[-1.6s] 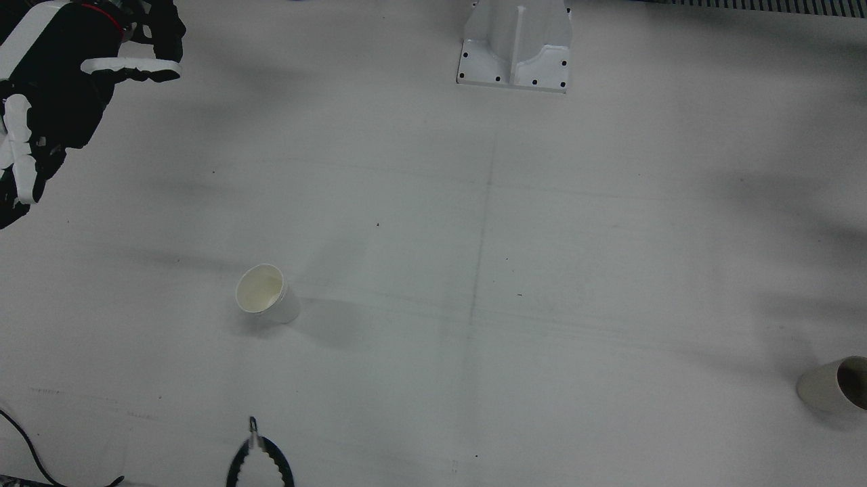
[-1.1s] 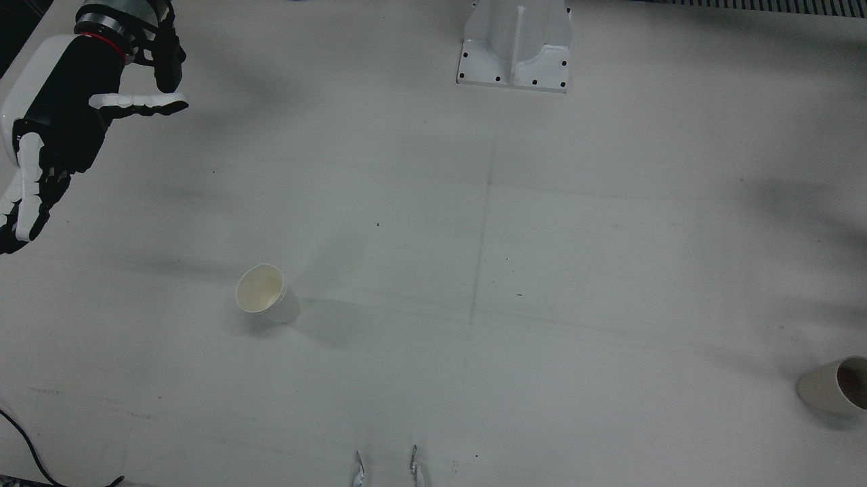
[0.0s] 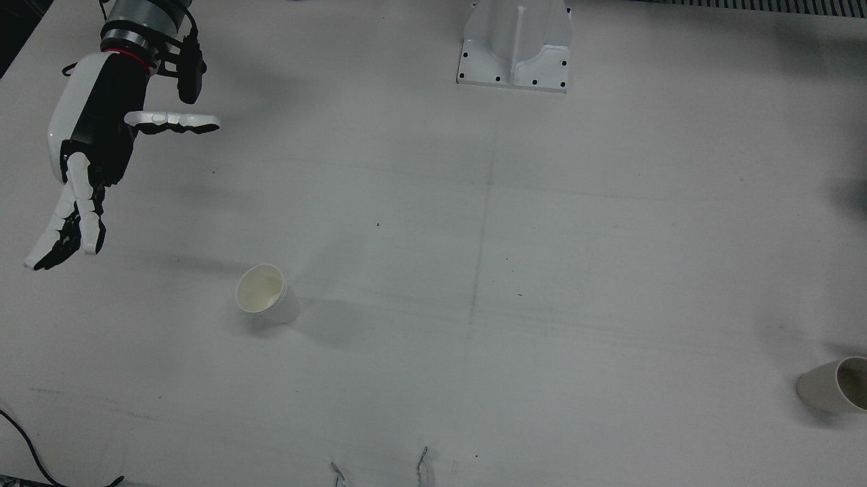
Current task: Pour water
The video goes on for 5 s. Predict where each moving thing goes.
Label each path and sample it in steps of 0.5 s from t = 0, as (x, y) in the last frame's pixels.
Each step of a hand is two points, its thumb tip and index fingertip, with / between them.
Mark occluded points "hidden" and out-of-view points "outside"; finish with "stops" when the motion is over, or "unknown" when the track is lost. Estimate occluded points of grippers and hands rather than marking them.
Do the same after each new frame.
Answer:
left robot hand: (219, 124)/(93, 253) (226, 125)/(105, 254) (232, 126)/(115, 254) (234, 126)/(119, 254) (237, 123)/(124, 255) (240, 120)/(128, 255) (241, 121)/(130, 256) (241, 125)/(130, 257) (241, 129)/(130, 258) (241, 130)/(130, 258) (237, 141)/(127, 265)
right robot hand: outside outside (835, 332)/(866, 440) (826, 333)/(866, 441) (817, 329)/(862, 442) (807, 326)/(857, 443) (802, 331)/(848, 443) (799, 342)/(837, 442) (797, 353)/(826, 439) (808, 357)/(819, 416) (822, 353)/(827, 405)

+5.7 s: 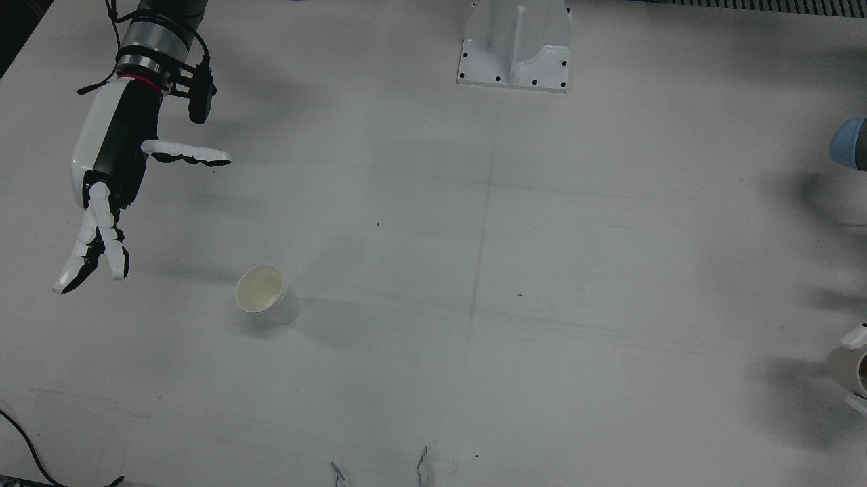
left robot hand: (230, 161)/(121, 279) (243, 215)/(140, 327) (255, 245)/(159, 353) (266, 241)/(178, 345) (277, 237)/(196, 337) (277, 242)/(198, 336) (273, 251)/(192, 339) (280, 257)/(209, 336) (294, 261)/(239, 331) (309, 265)/(269, 326) (315, 269)/(282, 318)
right robot hand: (841, 344)/(847, 399) (834, 337)/(842, 390) (830, 333)/(840, 384) (833, 333)/(844, 385) (836, 333)/(848, 385) (838, 333)/(850, 386) (838, 334)/(852, 387) (842, 334)/(855, 387) (846, 333)/(860, 388) (851, 332)/(866, 388) (835, 330)/(847, 387)

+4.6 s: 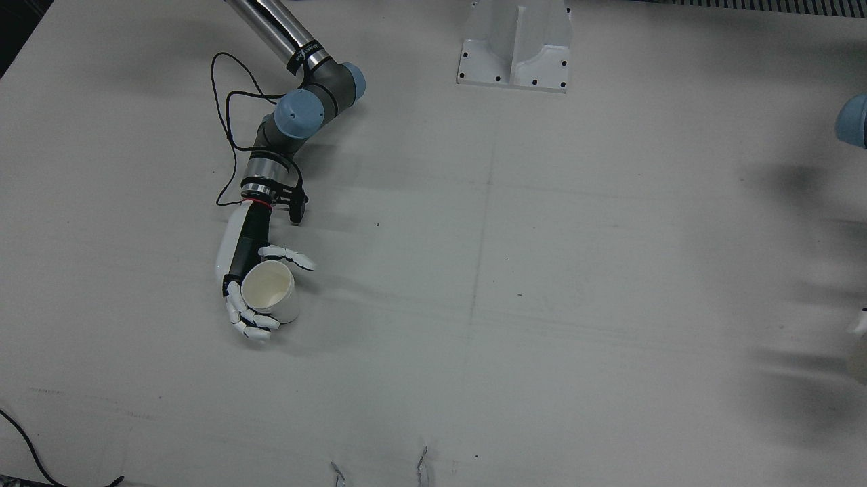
white paper cup: (271, 291) (275, 285) (277, 280) (264, 278) (278, 244) (336, 154) (358, 122) (351, 135) (333, 149) (168, 177) (121, 206)
beige paper cup: (866, 356) (851, 354) (809, 343) (640, 292) (524, 254) (499, 237) (496, 233) (510, 238) (532, 249) (673, 338) (801, 386)
left robot hand: (313, 266)/(278, 325) (316, 269)/(284, 315) (317, 272)/(286, 307) (307, 270)/(273, 308) (308, 232)/(282, 279) (327, 131)/(331, 200) (334, 93)/(349, 171) (331, 103)/(342, 180) (322, 118)/(325, 191) (228, 187)/(164, 219) (183, 219)/(121, 248)
right robot hand: (852, 331)/(866, 388) (827, 330)/(839, 386) (779, 318)/(785, 373) (627, 261)/(613, 316) (525, 220)/(496, 273) (505, 204)/(472, 254) (502, 201)/(470, 250) (512, 206)/(484, 256) (529, 217)/(506, 269) (644, 309)/(643, 363) (772, 364)/(786, 418)

